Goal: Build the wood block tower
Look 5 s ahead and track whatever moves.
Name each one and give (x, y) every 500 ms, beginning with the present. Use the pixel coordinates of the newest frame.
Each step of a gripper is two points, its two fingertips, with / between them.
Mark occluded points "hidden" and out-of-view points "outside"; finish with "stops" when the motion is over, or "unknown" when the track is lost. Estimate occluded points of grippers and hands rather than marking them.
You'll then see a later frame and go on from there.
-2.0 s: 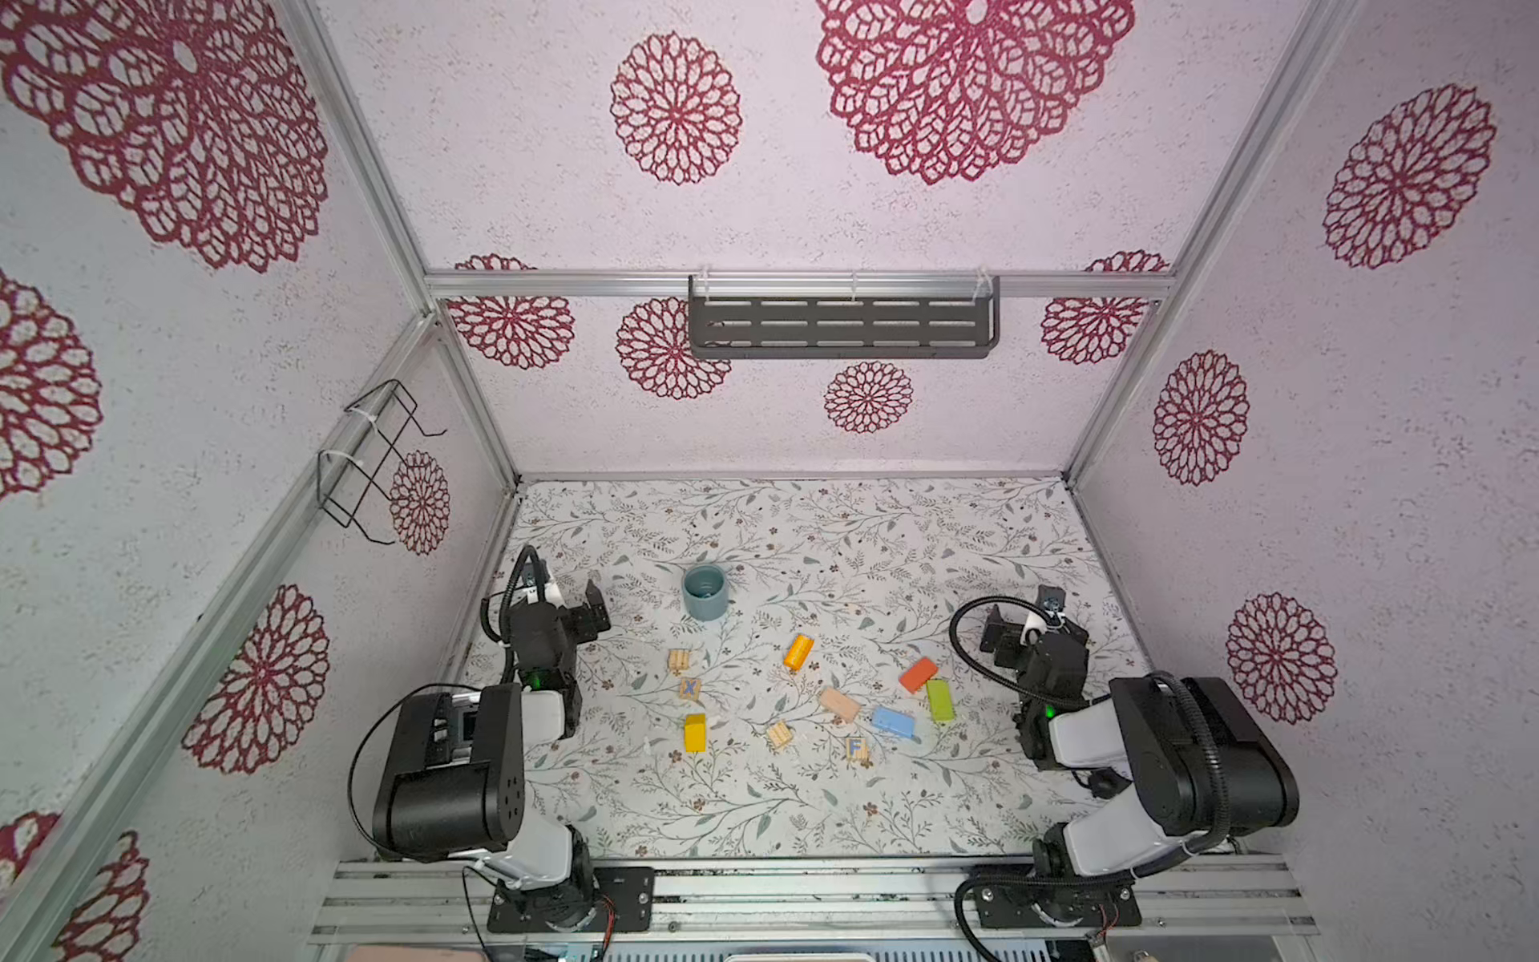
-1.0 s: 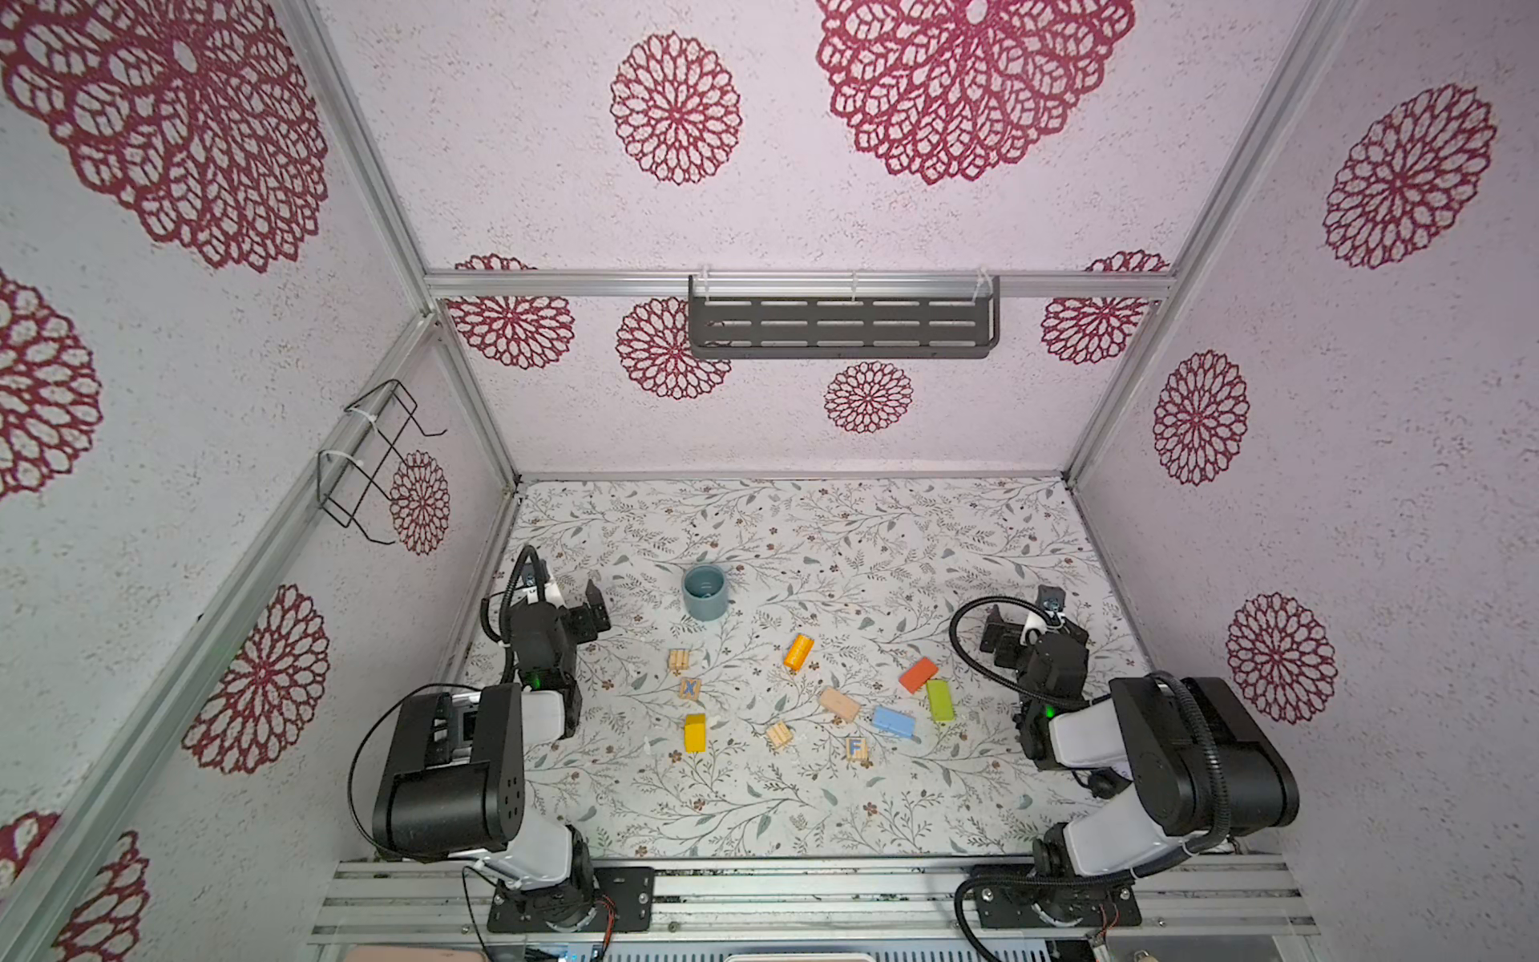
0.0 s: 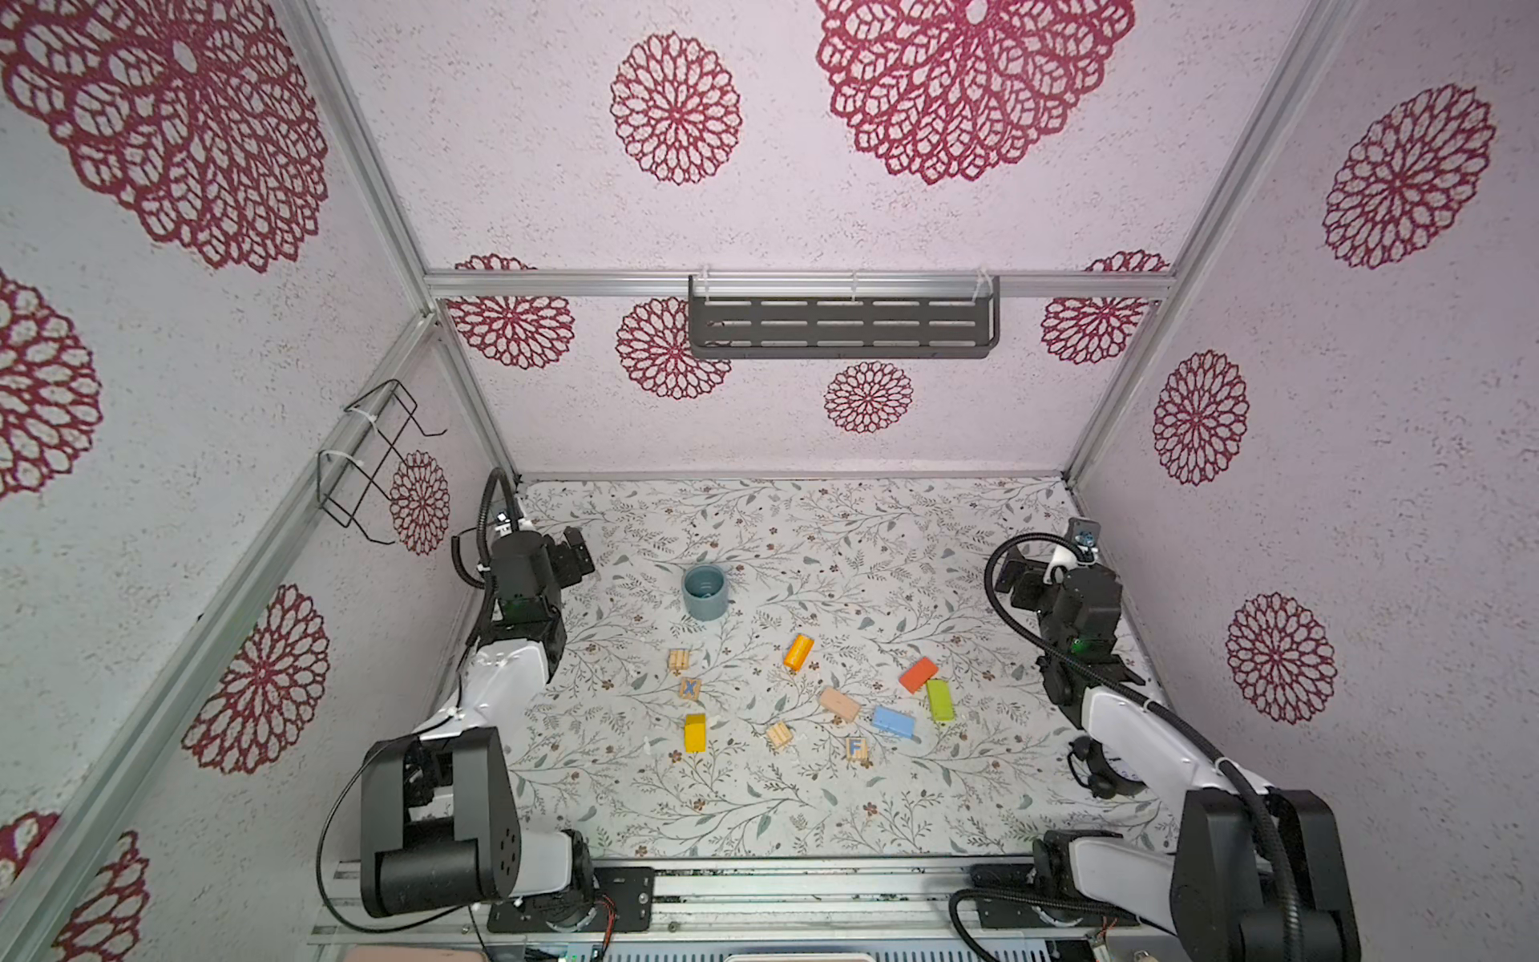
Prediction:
peach rectangular block: (839, 705) (839, 705) (839, 705) (839, 705) hidden hidden (839, 705) (841, 705) (844, 702) (867, 669) (864, 637)
robot's left gripper: (510, 551)/(571, 531) (601, 539)/(668, 530) (639, 610)/(705, 605) (627, 655)/(694, 645) (627, 694)/(692, 680) (639, 689)/(703, 677) (641, 687)/(704, 675) (637, 690)/(701, 675) (634, 680)/(700, 665) (634, 667)/(701, 654) (655, 641)/(721, 636)
robot's right gripper: (1011, 546)/(1076, 558) (931, 571)/(981, 573) (852, 644)/(888, 631) (840, 679)/(868, 662) (831, 709)/(862, 686) (832, 712)/(857, 692) (825, 705)/(845, 689) (829, 706)/(843, 694) (831, 700)/(845, 690) (852, 662)/(869, 658) (853, 628)/(869, 625)

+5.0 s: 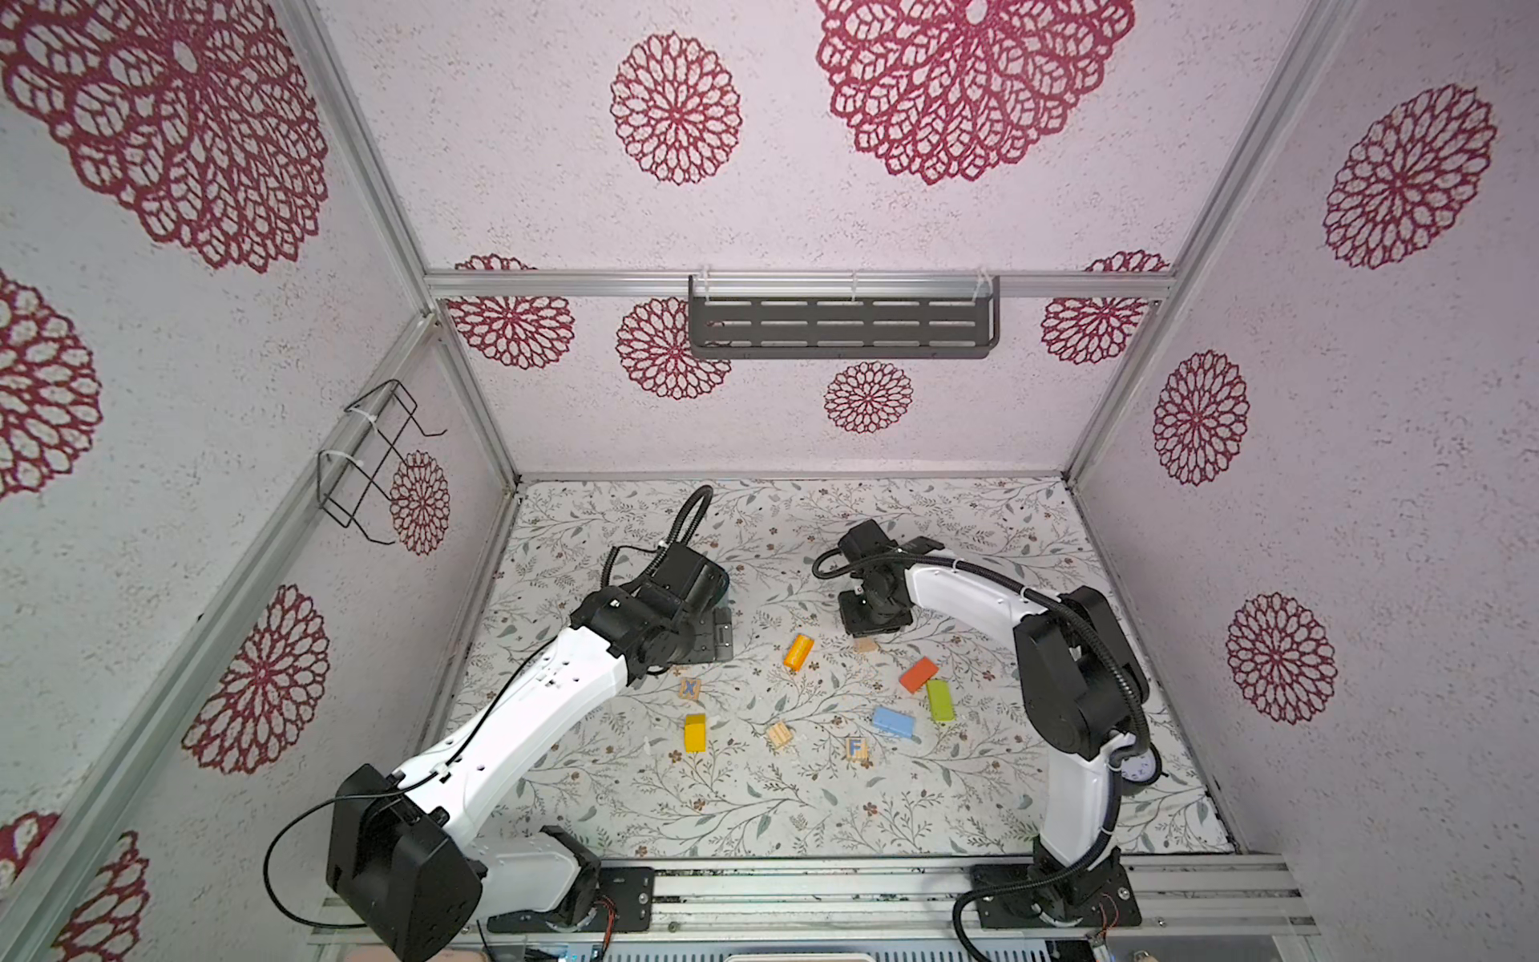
robot's left gripper: (655, 642)/(721, 637) (661, 646)/(727, 642) (662, 645)/(728, 643) (706, 625)/(746, 626) (762, 621)/(803, 627) (777, 635)/(810, 641) (785, 641)/(821, 649) (787, 648)/(818, 655) (789, 651)/(814, 656) (796, 650)/(815, 653) (805, 640)/(825, 640)
robot's right gripper: (854, 628)/(870, 625) (860, 623)/(876, 622) (854, 627)/(882, 625) (864, 601)/(891, 601) (907, 597)/(941, 609) stops

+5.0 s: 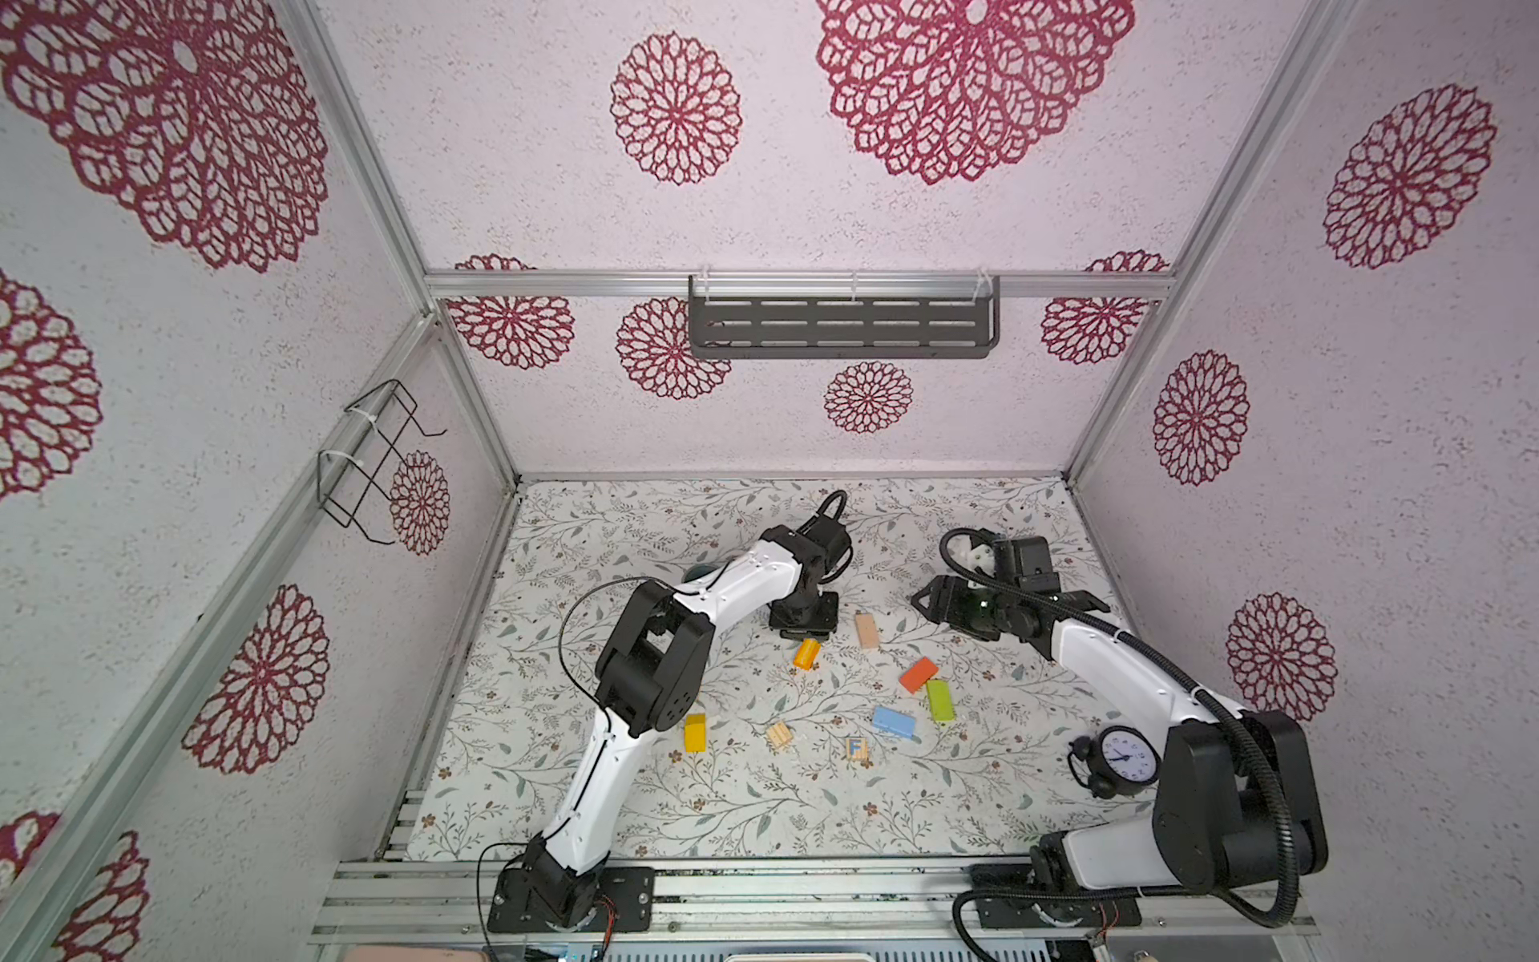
orange block: (806, 652) (808, 652) (808, 652) (808, 652) (808, 652) (808, 652) (818, 640) (833, 626) stops
robot's left gripper: (805, 640)/(825, 640) (791, 646)/(821, 650) (798, 653)/(823, 659) (805, 650)/(822, 654) (804, 645)/(830, 650) (795, 653)/(820, 659) (804, 650)/(821, 653) (826, 628)/(844, 628) (834, 630)/(853, 628) (828, 631)/(859, 628) (796, 614)/(828, 608)

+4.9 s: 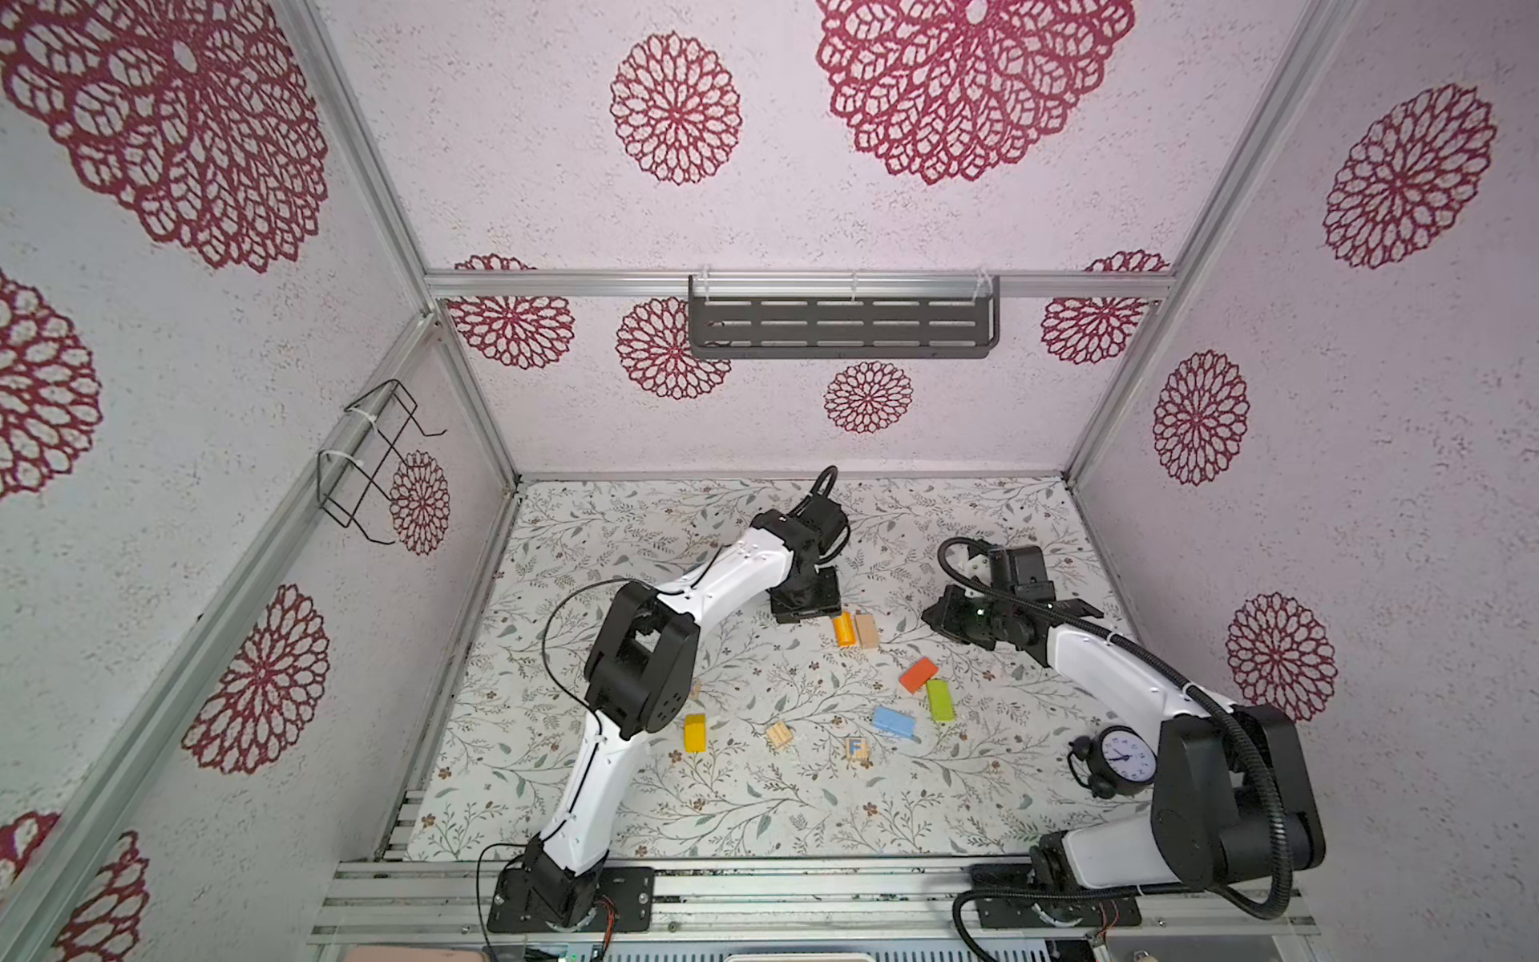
robot's left gripper: (801, 620)/(834, 615) (773, 643)/(806, 640) (770, 640)/(803, 636) (765, 640)/(801, 636) (762, 637)/(799, 634) (760, 640)/(796, 637) (757, 636)/(794, 632) (749, 628)/(787, 623) (741, 639)/(779, 635) stops
robot's right gripper: (924, 616)/(925, 616) (903, 638)/(904, 638) (887, 635)/(888, 636) (883, 634)/(884, 635) (874, 631)/(876, 631) (869, 630)/(870, 630) (870, 627)/(871, 628) (881, 640)/(883, 641) (874, 657)/(875, 657) (867, 649)/(868, 650) (864, 648)/(865, 648)

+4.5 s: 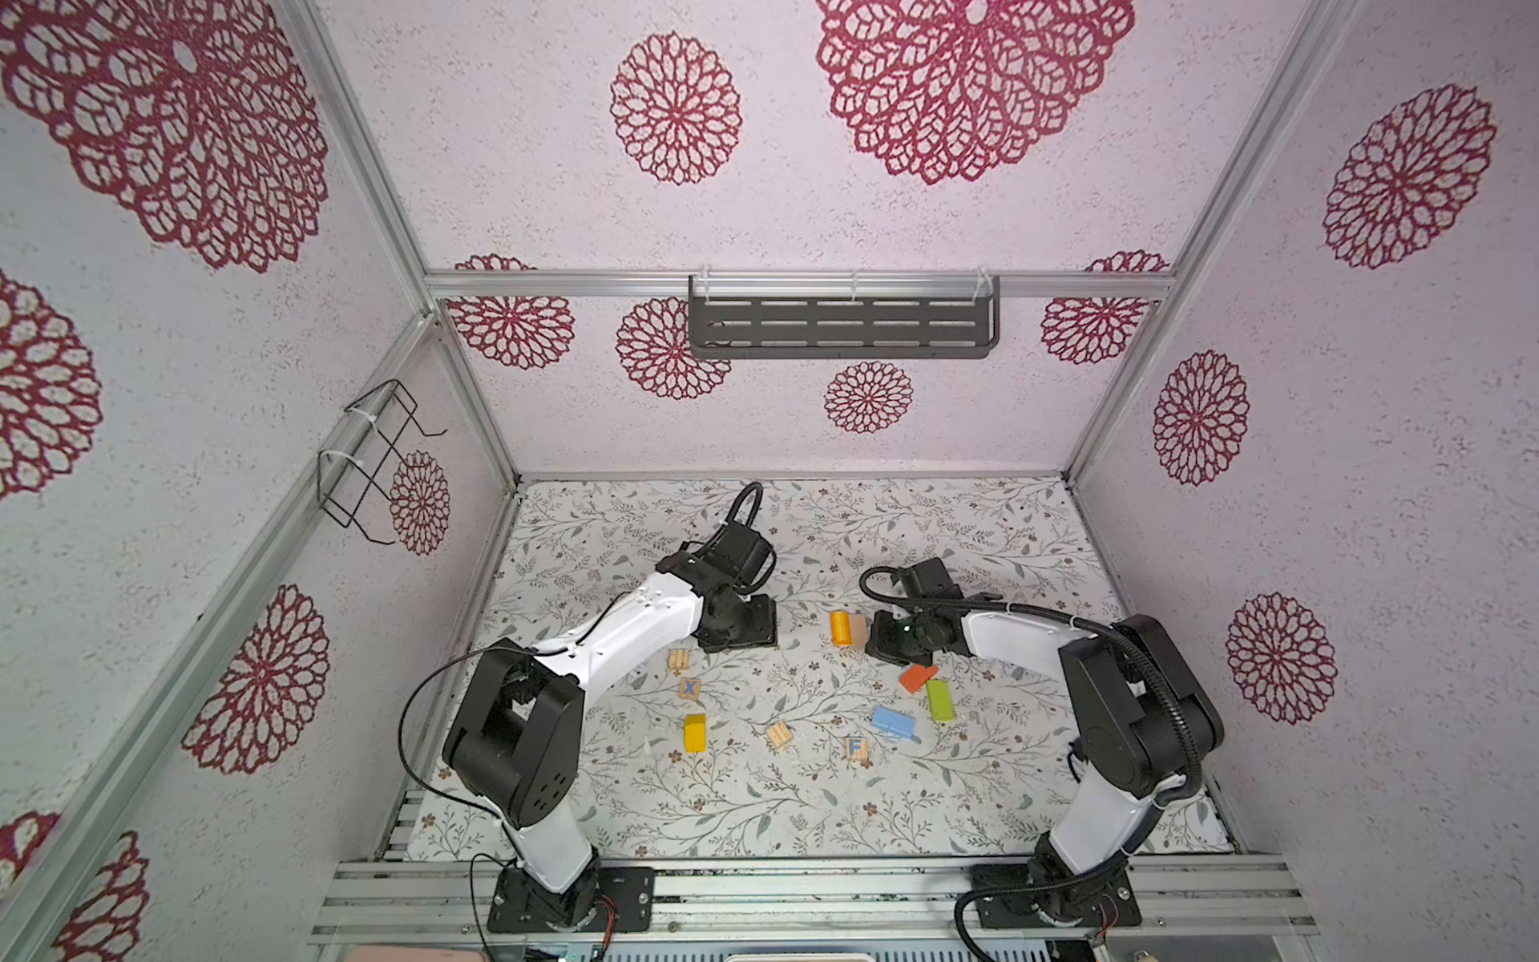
robot's left gripper: (735, 641)/(773, 636) (729, 638)/(768, 632) (714, 635)/(757, 629) (667, 658)/(723, 649) (664, 658)/(705, 652) (665, 660)/(700, 655) (666, 662)/(694, 657) (671, 660)/(691, 657) (674, 647)/(693, 643) (710, 607)/(732, 605) (755, 594)/(776, 594)
robot's right gripper: (867, 649)/(868, 650) (864, 648)/(865, 648) (862, 642)/(871, 645) (858, 627)/(885, 633) (858, 625)/(883, 630) (858, 624)/(884, 628) (859, 623)/(881, 626) (859, 624)/(880, 627) (858, 619)/(886, 623) (876, 624)/(906, 631) (882, 625)/(927, 638)

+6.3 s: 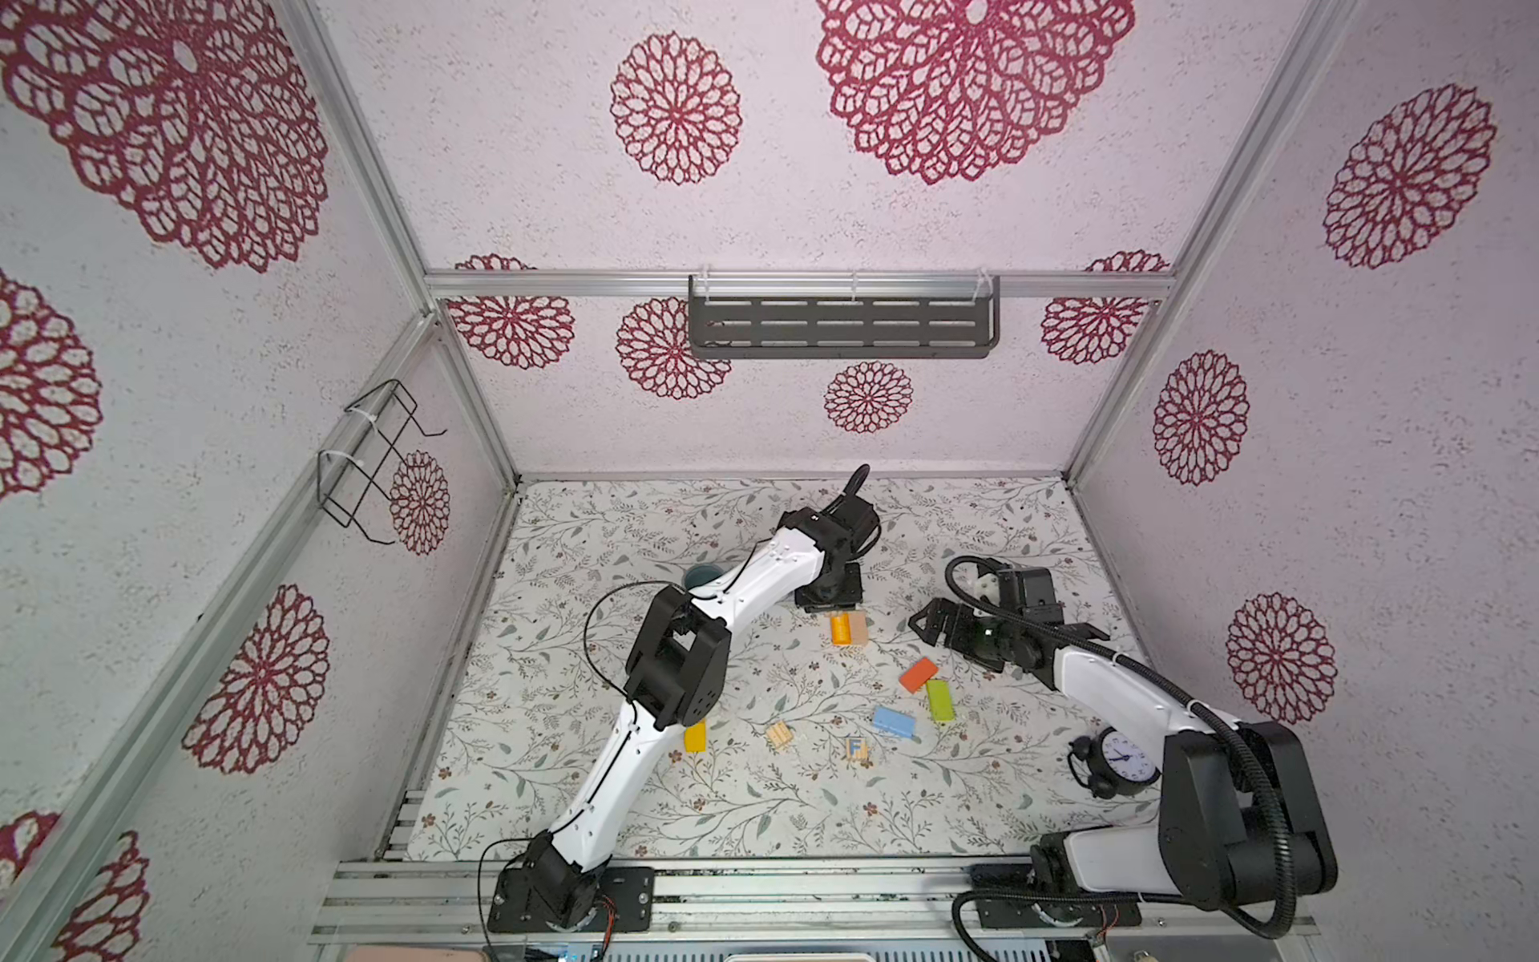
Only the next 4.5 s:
robot's left gripper: (825, 607)/(845, 606) (828, 608)/(848, 606) (832, 613)/(853, 611) (817, 613)/(854, 609) (775, 599)/(825, 594) (724, 622)/(785, 615) (691, 659)/(753, 651) (681, 687)/(742, 678) stops
robot's right gripper: (911, 622)/(956, 642) (912, 618)/(956, 638) (912, 622)/(956, 642) (913, 622)/(955, 642) (913, 623)/(947, 638) (875, 654)/(908, 656) (840, 708)/(872, 703) (840, 740)/(871, 734) (835, 749)/(866, 744) (835, 746)/(855, 743)

